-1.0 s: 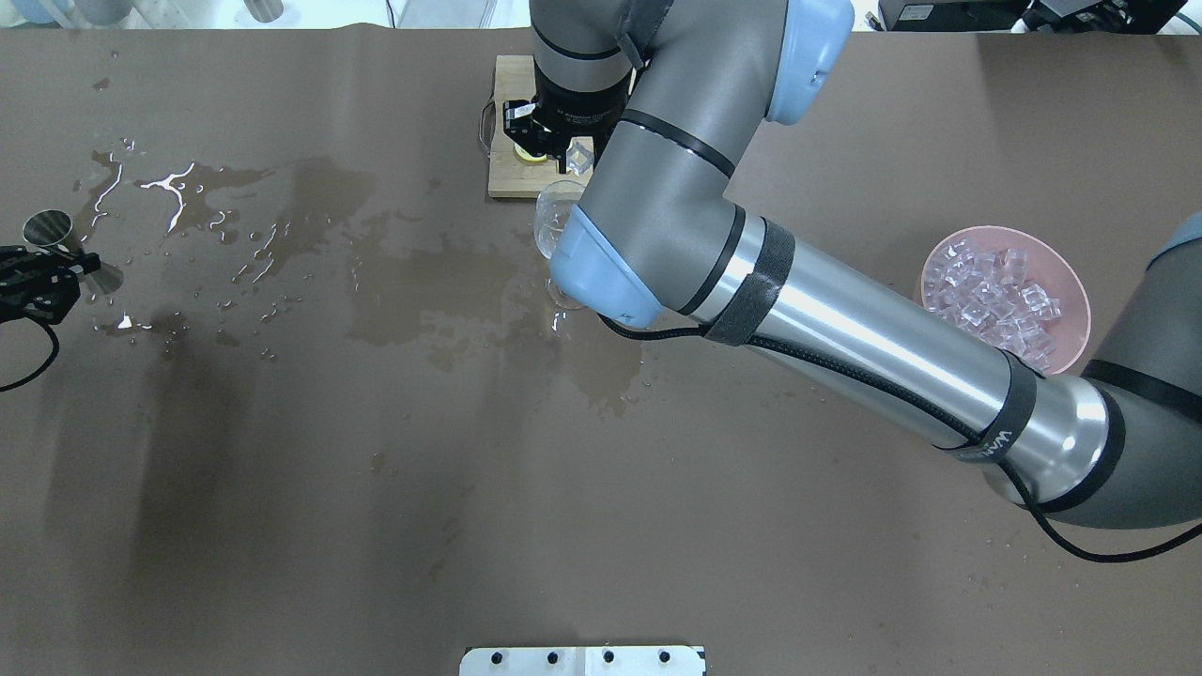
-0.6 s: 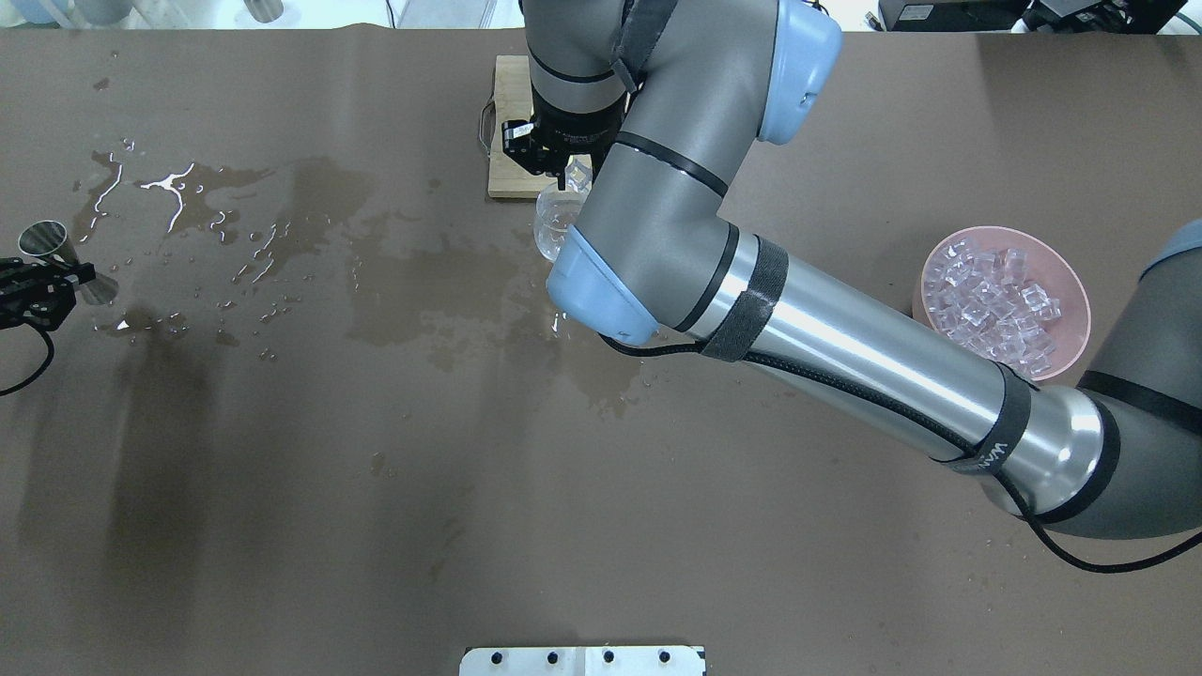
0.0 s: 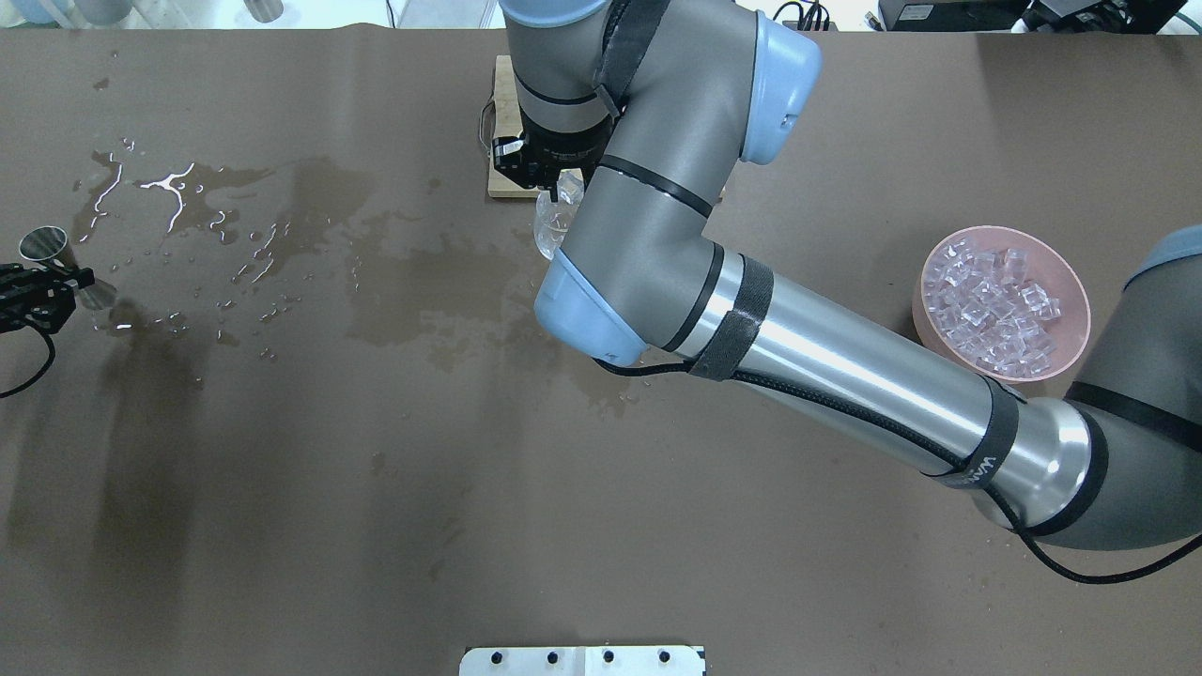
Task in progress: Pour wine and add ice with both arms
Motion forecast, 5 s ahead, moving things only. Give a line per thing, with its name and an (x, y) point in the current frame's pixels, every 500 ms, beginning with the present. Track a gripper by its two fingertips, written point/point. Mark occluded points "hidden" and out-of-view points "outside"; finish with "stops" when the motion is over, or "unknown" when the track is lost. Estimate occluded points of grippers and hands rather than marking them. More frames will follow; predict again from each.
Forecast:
clear ice cube: (569, 186) (568, 221) (567, 235) stops
robot's left gripper: (79, 268)/(92, 275) (85, 269)/(98, 276) (91, 265)/(105, 272) (93, 263)/(106, 271) (79, 257)/(116, 277) (55, 256)/(111, 286) (9, 249)/(64, 277) outside outside outside outside
robot's right gripper: (563, 196)/(589, 193) (552, 191)/(599, 187) (561, 157)/(633, 152) (697, 138)/(777, 127) (919, 105)/(996, 84) (1110, 120)/(1186, 100) outside outside outside outside outside

